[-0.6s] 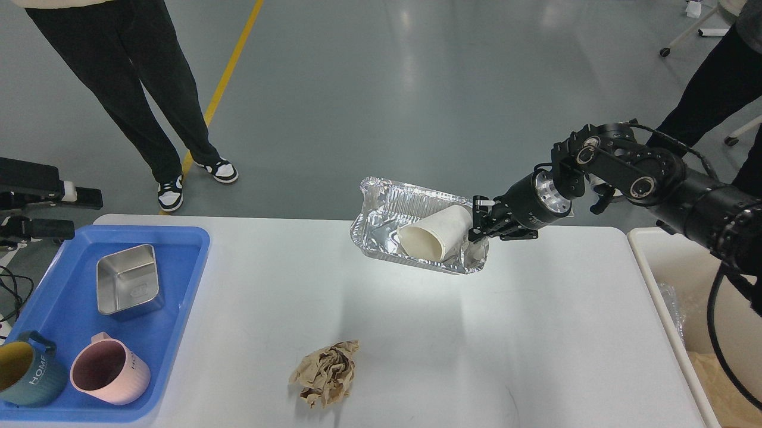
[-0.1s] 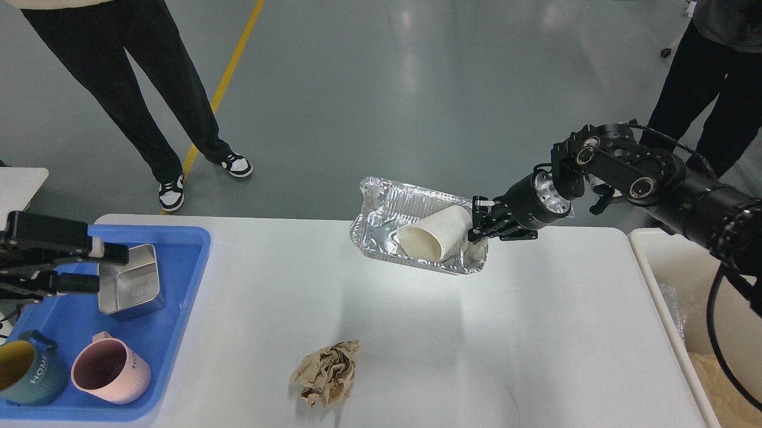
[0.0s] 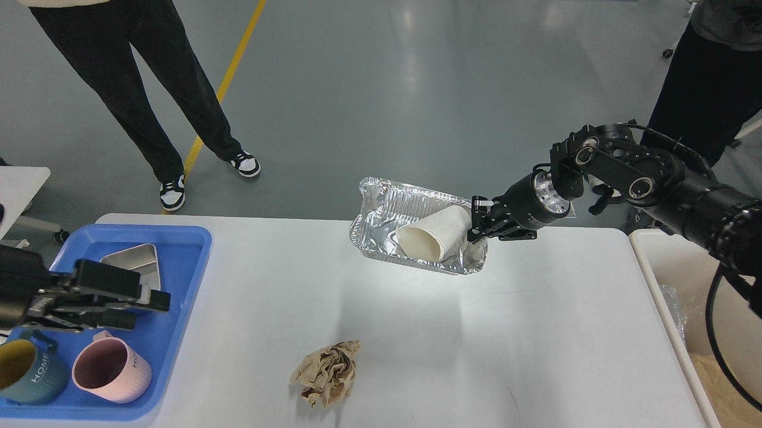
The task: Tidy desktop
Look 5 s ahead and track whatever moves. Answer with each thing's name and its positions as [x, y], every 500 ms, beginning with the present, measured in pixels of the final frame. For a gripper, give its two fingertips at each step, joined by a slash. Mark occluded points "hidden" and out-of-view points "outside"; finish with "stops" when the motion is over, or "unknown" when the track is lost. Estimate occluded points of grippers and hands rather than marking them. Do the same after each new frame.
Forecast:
crumpled brown paper: [327, 373] [333, 375] [337, 377] [339, 378] [341, 377] [305, 298] [234, 151] [222, 77] [292, 121] [362, 164] [402, 189]
robot's left gripper: [177, 301]/[143, 317] [325, 351]/[290, 352] [354, 357]/[318, 357] [359, 366]/[333, 363] [344, 365]/[344, 365] [304, 269]/[304, 269] [203, 78]/[203, 78] [296, 18]/[296, 18] [379, 155]/[379, 155] [402, 171]/[393, 172] [422, 163]/[377, 169]

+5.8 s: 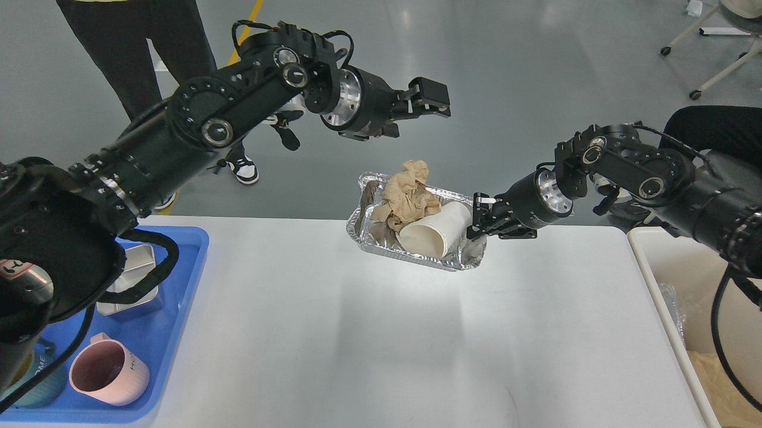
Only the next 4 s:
aluminium foil tray: [416, 222] [431, 222] [435, 220] [578, 224] [731, 260] [746, 304] [726, 337] [707, 373] [716, 378]
white paper cup: [435, 229] [451, 231] [455, 229] [599, 233] hidden [752, 336] [730, 355] [711, 398] [722, 409]
crumpled brown paper: [406, 197] [420, 197] [426, 195] [559, 198] [716, 244] [734, 281] [708, 314] [694, 355] [700, 361]
robot's left gripper: [446, 111]/[399, 129] [266, 34]/[254, 84] [217, 133]/[246, 174] [253, 147]/[285, 184] [258, 157]/[289, 194] [261, 170]/[291, 206] [262, 180]/[291, 216] [261, 185]/[291, 220] unknown
robot's right gripper: [465, 233]/[465, 233] [480, 235]/[480, 235] [480, 235]/[480, 235] [628, 240]/[628, 240] outside outside outside outside unknown

